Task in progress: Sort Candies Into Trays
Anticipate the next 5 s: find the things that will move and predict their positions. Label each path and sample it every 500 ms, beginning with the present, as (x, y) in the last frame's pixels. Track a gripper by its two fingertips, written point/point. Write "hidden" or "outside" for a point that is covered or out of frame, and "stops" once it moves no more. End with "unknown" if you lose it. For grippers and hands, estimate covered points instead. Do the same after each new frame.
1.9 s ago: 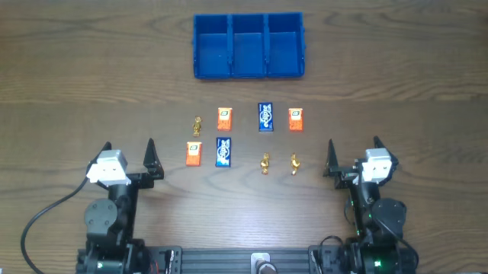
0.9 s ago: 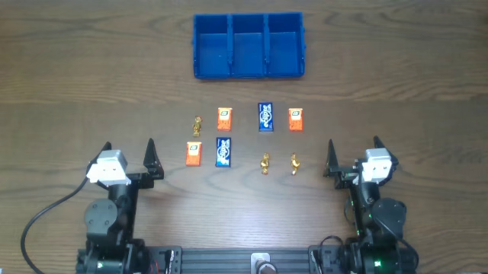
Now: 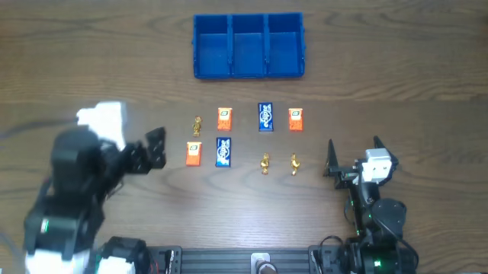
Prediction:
orange Tic Tac box: (194, 154) (194, 154) (194, 154) (197, 137) (201, 101) (207, 35) (220, 63) stops
orange Tic Tac box: (224, 119) (224, 119) (224, 119) (224, 119) (224, 119) (224, 119) (224, 119) hidden hidden hidden (207, 48)
left gripper: (122, 131)/(162, 128) (178, 150)/(209, 151) (185, 153)/(202, 153) (189, 136)/(205, 136) (193, 100)/(210, 100) (199, 35)/(216, 35) (204, 53)/(230, 55) (212, 122)/(238, 123) (217, 119)/(233, 120) (201, 32)/(218, 33) (197, 42)/(219, 43)

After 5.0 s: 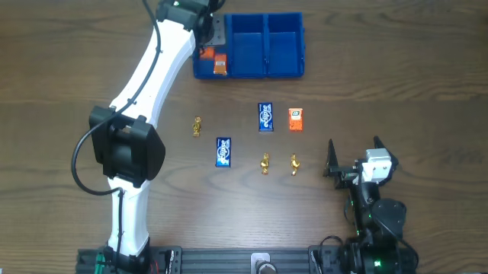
orange Tic Tac box: (207, 48) (201, 59) stops
orange Tic Tac box: (296, 119) (296, 119) (296, 119) hidden hidden hidden (217, 61) stops
left gripper: (197, 42)/(219, 43) (291, 105)/(316, 107) (287, 119)/(312, 122) (288, 119)/(304, 121) (203, 37)/(220, 37) (184, 31)/(208, 31) (165, 34)/(195, 34) (146, 73)/(180, 71) (127, 111)/(164, 108) (111, 142)/(152, 138) (111, 142)/(152, 138)

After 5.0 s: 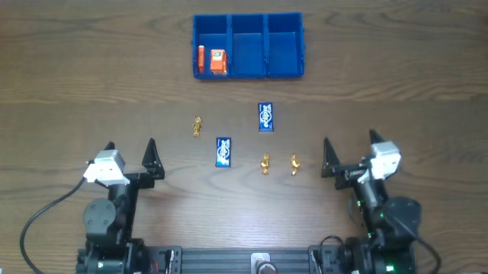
blue Eclipse gum pack: (223, 152) (223, 152) hidden hidden hidden hidden hidden hidden (249, 58) stops
right gripper: (326, 137)/(371, 129) (252, 109)/(288, 103) (239, 125)/(268, 120) (225, 140)/(248, 138) (215, 153)/(232, 151) (238, 44)/(255, 42) (241, 46)/(258, 43) (247, 78)/(267, 76) (252, 111)/(276, 109) (256, 114)/(276, 112) (239, 34)/(256, 33)

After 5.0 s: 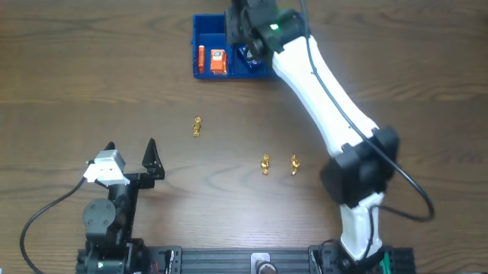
gold-wrapped candy: (197, 126) (197, 126) (197, 126) hidden hidden hidden hidden hidden hidden (278, 41) (278, 41)
right gripper: (239, 34)/(256, 33) (239, 42)/(259, 40) (205, 85)/(227, 80) (185, 122)/(206, 116) (190, 128)/(204, 125) (234, 81)/(243, 80) (280, 39)/(289, 39) (278, 56)/(293, 56) (266, 105)/(287, 104) (260, 150)/(279, 148) (267, 129)/(279, 128)

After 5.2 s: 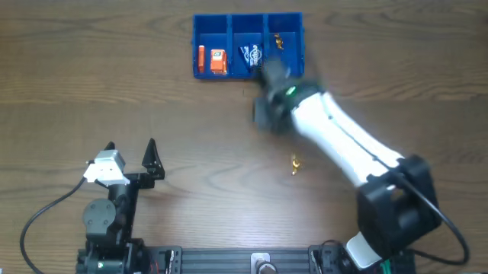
gold-wrapped candy: (294, 164) (294, 164) (294, 164) (294, 164) hidden hidden hidden (280, 68) stops
right gripper: (270, 120)/(279, 119) (274, 91)/(289, 91) (279, 61)/(300, 62) (296, 135)/(317, 136) (287, 163)/(305, 164) (290, 154)/(300, 154) (287, 108)/(301, 108) (284, 62)/(303, 63) (295, 63)/(322, 63) (316, 95)/(354, 94) (337, 127)/(385, 125)

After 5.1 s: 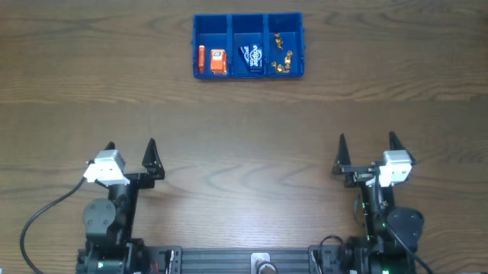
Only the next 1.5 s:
right gripper: (342, 133)/(391, 132) (336, 137)/(382, 137) stops

